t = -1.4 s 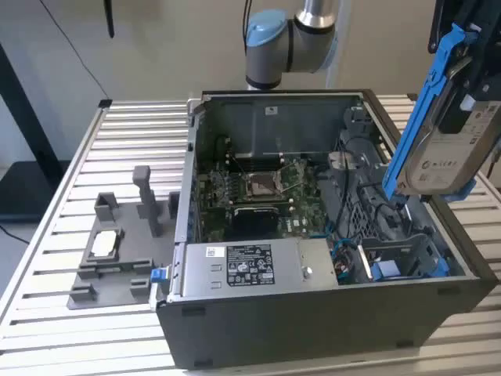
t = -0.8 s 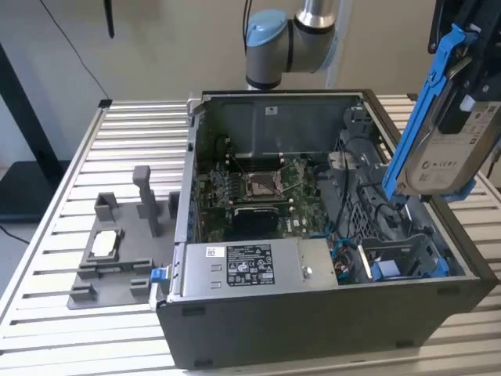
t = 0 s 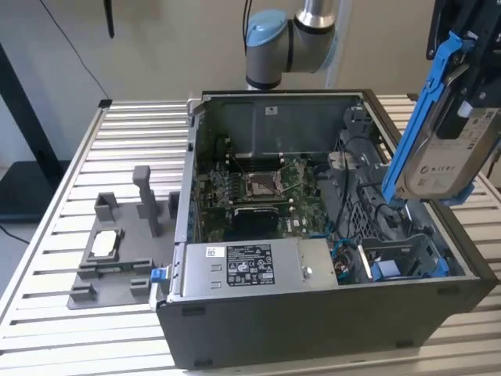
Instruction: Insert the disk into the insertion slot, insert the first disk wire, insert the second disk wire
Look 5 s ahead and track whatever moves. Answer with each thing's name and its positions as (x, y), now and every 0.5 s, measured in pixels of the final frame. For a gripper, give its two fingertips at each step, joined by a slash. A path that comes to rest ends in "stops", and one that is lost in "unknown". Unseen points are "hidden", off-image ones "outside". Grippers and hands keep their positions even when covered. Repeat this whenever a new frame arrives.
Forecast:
hard disk in blue caddy: (456, 127) (454, 132) (452, 137) (449, 142) (447, 147) (445, 152) (444, 157) (442, 161) (441, 165) (439, 171) (437, 176)
black Robotiq gripper: (446, 136)/(437, 128) (445, 142)/(436, 133) (444, 147)/(434, 138) (442, 153)/(433, 143) (441, 158)/(432, 149) (439, 163)/(430, 154) (437, 168)/(428, 158) (436, 172)/(427, 162) (435, 176)/(426, 166) (434, 182)/(425, 171) (433, 187)/(423, 177)

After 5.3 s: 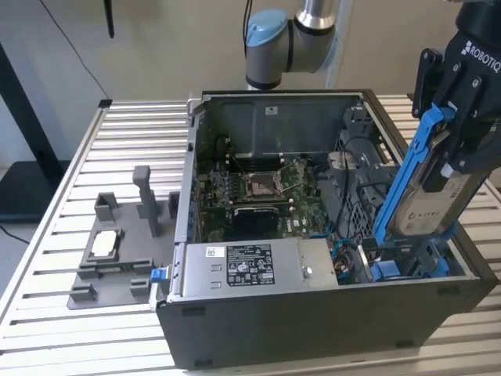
hard disk in blue caddy: (436, 179) (433, 186) (430, 192) (427, 197) (424, 202) (421, 206) (418, 209) (416, 211) (412, 217) (403, 238) (394, 259)
black Robotiq gripper: (431, 190)/(422, 180) (429, 197)/(419, 186) (426, 203)/(416, 192) (423, 208)/(413, 197) (420, 213)/(410, 202) (417, 217)/(408, 206) (413, 219)/(404, 208) (409, 221)/(401, 209) (406, 223)/(397, 210) (407, 226)/(395, 207) (408, 228)/(393, 203)

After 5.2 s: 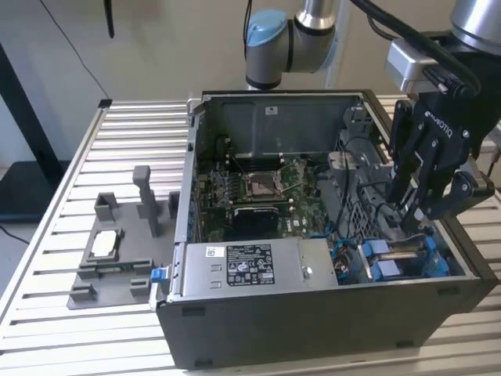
black Robotiq gripper: (408, 230)/(392, 202) (408, 224)/(392, 197) (408, 218)/(392, 192) (408, 211)/(391, 186) (406, 201)/(391, 176) (405, 198)/(390, 173) (404, 196)/(389, 172) (403, 196)/(388, 172) stops

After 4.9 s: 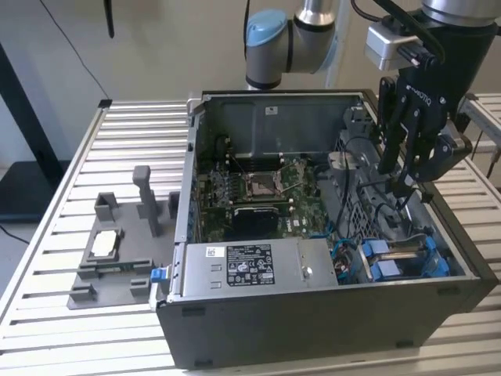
black Robotiq gripper: (400, 196)/(384, 172) (397, 194)/(386, 177) (395, 192)/(388, 181) (393, 190)/(389, 185) (393, 191)/(389, 185) (393, 191)/(389, 186) (394, 194)/(390, 188) (395, 197)/(391, 191) (397, 203)/(393, 197) (399, 208)/(395, 203) (400, 210)/(396, 205)

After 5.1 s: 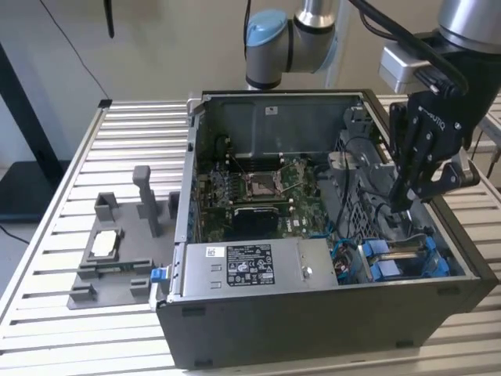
black Robotiq gripper: (400, 211)/(396, 205) (401, 212)/(397, 206) (403, 213)/(398, 207) (404, 214)/(400, 208) (406, 214)/(401, 209) (408, 216)/(402, 211) (408, 219)/(403, 214) (408, 221)/(403, 216) (408, 222)/(403, 217) stops

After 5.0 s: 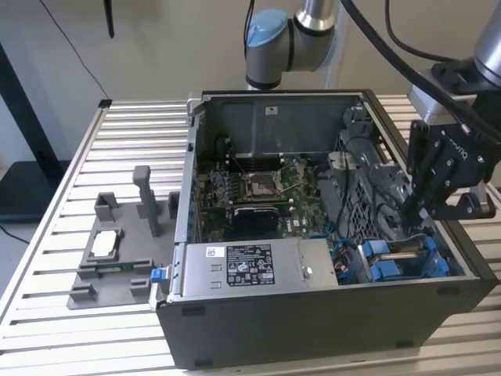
black Robotiq gripper: (409, 225)/(405, 219) (412, 226)/(408, 221) (414, 227)/(410, 221) (416, 226)/(411, 220) (416, 226)/(412, 220) (415, 226)/(411, 221) (413, 228)/(408, 223) (414, 230)/(409, 224) (415, 231)/(410, 225) (415, 234)/(410, 228) (414, 237)/(410, 231)

